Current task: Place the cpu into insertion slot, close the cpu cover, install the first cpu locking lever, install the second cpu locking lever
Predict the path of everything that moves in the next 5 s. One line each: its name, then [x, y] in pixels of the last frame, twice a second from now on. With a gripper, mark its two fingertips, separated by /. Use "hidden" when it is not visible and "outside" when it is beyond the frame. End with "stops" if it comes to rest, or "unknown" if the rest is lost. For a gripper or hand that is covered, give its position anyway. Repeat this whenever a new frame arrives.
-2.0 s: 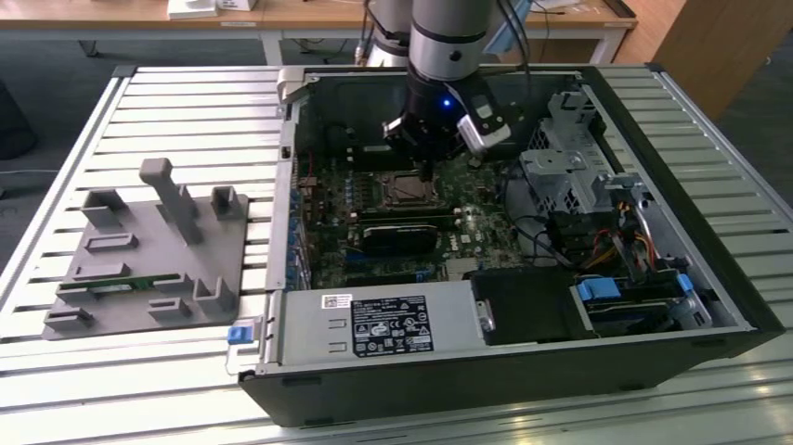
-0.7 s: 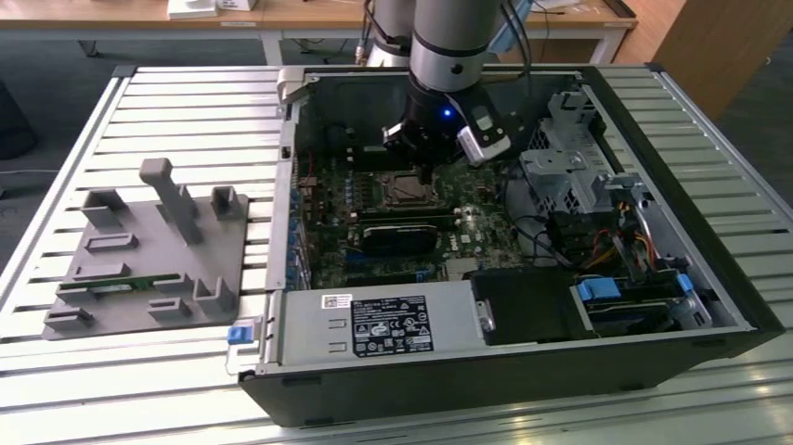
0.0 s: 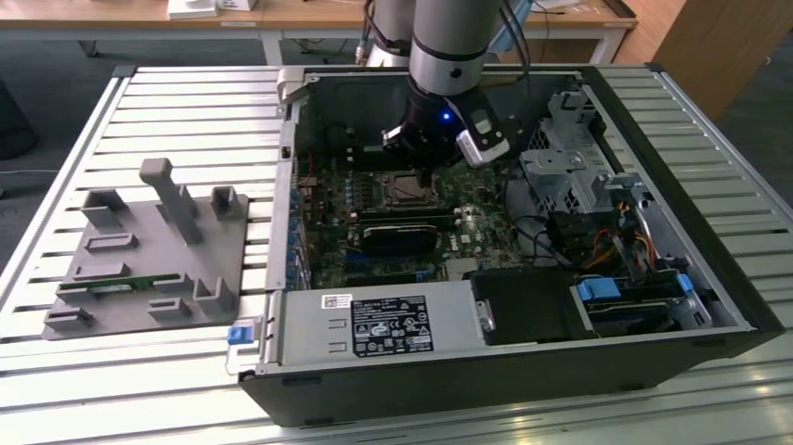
metal cpu locking lever: [420, 193] [420, 193] [420, 193] [419, 194] [419, 194] [414, 196] [411, 197] [410, 198] [409, 199] stops
gripper: [423, 193]/[422, 193] [423, 196]/[423, 196] [424, 199]/[423, 199] [424, 203]/[424, 203] [420, 205]/[419, 205] [407, 207]/[407, 207] [405, 209]/[404, 209] [405, 212]/[404, 212] [402, 213]/[401, 213] [395, 214]/[395, 214] [392, 216]/[391, 216]

